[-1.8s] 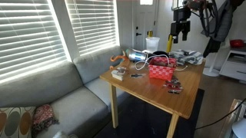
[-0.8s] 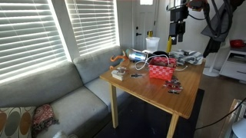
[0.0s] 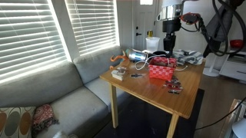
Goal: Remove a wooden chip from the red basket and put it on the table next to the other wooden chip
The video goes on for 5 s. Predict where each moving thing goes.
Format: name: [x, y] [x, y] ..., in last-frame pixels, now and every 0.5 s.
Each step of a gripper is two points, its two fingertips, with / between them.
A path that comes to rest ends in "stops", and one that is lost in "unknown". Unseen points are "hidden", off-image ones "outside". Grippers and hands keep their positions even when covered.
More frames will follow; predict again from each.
light wooden block: [161, 64] [161, 64] [161, 64] [161, 64] [161, 64] [161, 64] [161, 63] [163, 57] [158, 51] [148, 49] [146, 50]
gripper: [170, 55]/[168, 58] [166, 60]/[164, 62] [166, 61]/[163, 64] [167, 63]/[164, 66] [164, 63]/[161, 66] [162, 63]/[159, 66] [161, 64]/[160, 65] [167, 57]/[166, 58] [161, 49]/[160, 50] [148, 49]/[146, 49] [148, 48]/[146, 49]

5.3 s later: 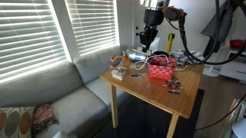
light wooden block: [144, 51] [133, 62] [126, 68] [123, 70] [121, 72] stops
gripper: [146, 51]/[144, 52] [135, 61]/[133, 62] [128, 67]/[126, 68] [124, 70]/[123, 70] [123, 71]/[121, 72] [122, 72]/[121, 73] [122, 73]/[121, 74] [122, 73]/[121, 74] [123, 73]/[120, 74] [121, 69]/[119, 70] [122, 62]/[119, 63]

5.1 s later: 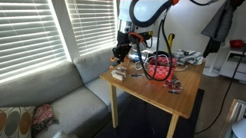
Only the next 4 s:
gripper: [122, 62]/[119, 63] [122, 66]/[122, 66] [122, 72]/[122, 72] [123, 74]/[122, 74] [123, 74]/[123, 74] [122, 74]/[122, 74] [122, 70]/[122, 70] [130, 53]/[127, 55] [147, 40]/[140, 45]

